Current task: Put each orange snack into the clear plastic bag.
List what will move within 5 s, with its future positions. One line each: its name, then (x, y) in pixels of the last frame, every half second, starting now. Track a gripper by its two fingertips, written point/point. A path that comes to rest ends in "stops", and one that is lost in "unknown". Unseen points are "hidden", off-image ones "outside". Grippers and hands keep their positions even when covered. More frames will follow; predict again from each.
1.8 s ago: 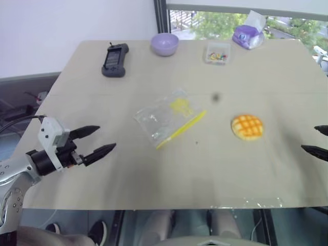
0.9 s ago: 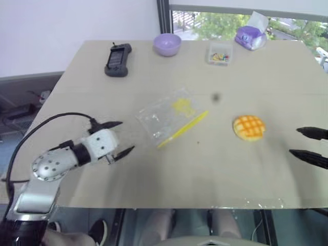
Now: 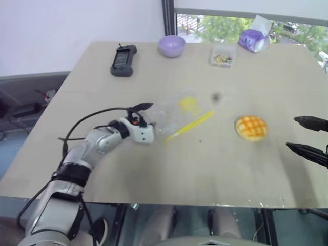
clear plastic zip bag: (178, 114) (184, 112) (185, 110) (193, 115) (199, 118) (199, 115) (198, 114) (197, 115) (197, 112) (194, 106) (191, 101)
round orange bun: (251, 128) (251, 128) (251, 128) (248, 127) (245, 126) (244, 126) (244, 126) (244, 126) (246, 126) (244, 126) (243, 125)
left gripper: (153, 104)/(156, 124) (159, 107)/(160, 118) (161, 108)/(161, 112) (172, 117)/(172, 120) (180, 122)/(181, 126) (177, 119)/(178, 122) (175, 118)/(176, 122) (173, 119)/(178, 127) (172, 119)/(179, 131) (173, 115)/(180, 126) (175, 110)/(181, 122)
right gripper: (294, 118)/(286, 143) (291, 117)/(283, 141) (290, 115)/(281, 138) (275, 117)/(263, 140) (248, 112)/(238, 135) (231, 109)/(224, 130) (223, 113)/(221, 123) (223, 105)/(224, 108) (224, 96)/(224, 99) (218, 97)/(217, 99) (212, 97)/(211, 100)

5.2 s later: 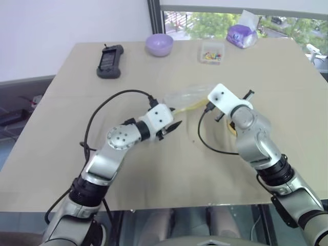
clear plastic zip bag: (190, 99) (190, 98) (190, 98) (195, 96) (195, 96) (194, 97) (194, 99) (198, 98) (202, 96) (203, 98) (203, 99)
left gripper: (175, 109)/(182, 120) (176, 108)/(181, 116) (178, 109)/(180, 112) (178, 108)/(179, 110) (179, 108)/(181, 110) (180, 108)/(181, 110) (181, 112)/(182, 114) (182, 109)/(183, 111) stops
right gripper: (209, 97)/(209, 100) (209, 95)/(208, 98) (208, 93)/(208, 95) (227, 98)/(217, 110) (201, 101)/(197, 104) (199, 103)/(197, 106) (215, 102)/(214, 105) (222, 95)/(214, 109) (252, 107)/(237, 120) (251, 117)/(238, 124) (248, 125)/(240, 127)

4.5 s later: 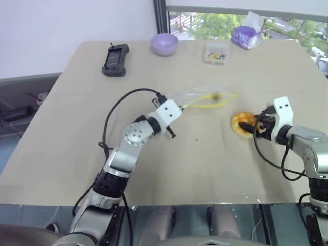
clear plastic zip bag: (203, 98) (203, 99) (203, 100) (205, 99) (205, 97) (198, 93) (191, 89) (194, 95) (198, 97) (205, 101) (211, 108)
round orange bun: (246, 125) (248, 127) (245, 127) (228, 112) (224, 111) (220, 106) (216, 101) (210, 101) (209, 97) (210, 98) (216, 109)
left gripper: (182, 107)/(184, 109) (182, 107)/(183, 109) (181, 107)/(183, 109) (184, 107)/(186, 109) (187, 109)/(188, 111) (191, 111)/(193, 113) (196, 113)/(198, 115) (199, 115)/(201, 117) (202, 116)/(204, 119) (208, 118)/(210, 121) (206, 114)/(208, 117)
right gripper: (251, 117)/(238, 124) (248, 125)/(240, 127) (245, 125)/(241, 126) (229, 104)/(224, 110) (225, 104)/(220, 109) (220, 100)/(217, 104) (215, 96)/(213, 98) (212, 101)/(210, 104) (213, 98)/(211, 103) (215, 96)/(213, 105) (226, 103)/(219, 114)

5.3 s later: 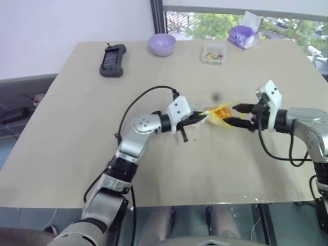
clear plastic zip bag: (214, 113) (214, 114) (215, 115) (216, 111) (220, 103) (221, 102) (219, 118) (222, 121) (221, 122) (223, 125) (225, 126)
round orange bun: (219, 115) (218, 117) (218, 117) (220, 113) (226, 105) (228, 103) (224, 121) (226, 124) (224, 125) (225, 127) (227, 128)
left gripper: (205, 112)/(207, 115) (203, 112)/(205, 115) (203, 112)/(205, 115) (201, 110)/(203, 113) (199, 103)/(200, 106) (200, 95)/(206, 103) (200, 109)/(211, 124) (199, 111)/(206, 124) (199, 116)/(203, 123) (207, 122)/(209, 125) (214, 124)/(216, 127)
right gripper: (232, 107)/(223, 119) (234, 110)/(226, 125) (234, 112)/(227, 129) (239, 111)/(234, 122) (246, 101)/(245, 105) (249, 90)/(248, 97) (244, 113)/(244, 125) (252, 116)/(251, 128) (252, 115)/(250, 125) (255, 99)/(248, 119) (233, 103)/(226, 129)

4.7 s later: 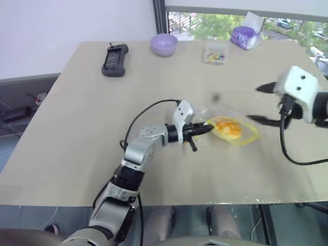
right gripper: (256, 89)/(247, 116) (218, 112)/(212, 138) (217, 116)/(214, 133) (221, 121)/(219, 125) (221, 121)/(220, 125) (222, 120)/(220, 124) (221, 119)/(220, 124) (215, 115)/(214, 125) (209, 110)/(208, 126) (207, 115)/(207, 130) (207, 120)/(208, 124)

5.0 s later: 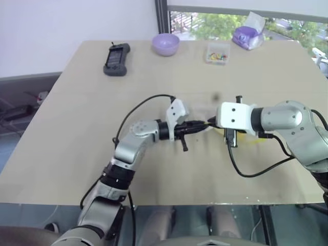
clear plastic zip bag: (225, 125) (225, 125) (225, 126) (225, 125) (224, 122) (222, 119) (219, 117) (218, 110) (216, 87) (212, 105) (209, 122)
round orange bun: (227, 127) (227, 127) (227, 127) (226, 126) (225, 125) (224, 122) (223, 119) (220, 112) (214, 94) (212, 107) (210, 120)
left gripper: (207, 122)/(209, 126) (207, 122)/(209, 126) (207, 122)/(209, 126) (205, 121)/(207, 124) (201, 119)/(203, 122) (195, 115)/(197, 118) (193, 112)/(195, 115) (191, 99)/(193, 102) (191, 63)/(193, 66) (186, 91)/(190, 100) (182, 119)/(187, 134)
right gripper: (207, 120)/(208, 124) (207, 120)/(208, 124) (208, 120)/(208, 124) (211, 120)/(211, 124) (218, 120)/(217, 124) (230, 120)/(229, 123) (244, 119)/(243, 123) (252, 107)/(251, 111) (257, 69)/(255, 74) (255, 95)/(251, 106) (253, 121)/(248, 137)

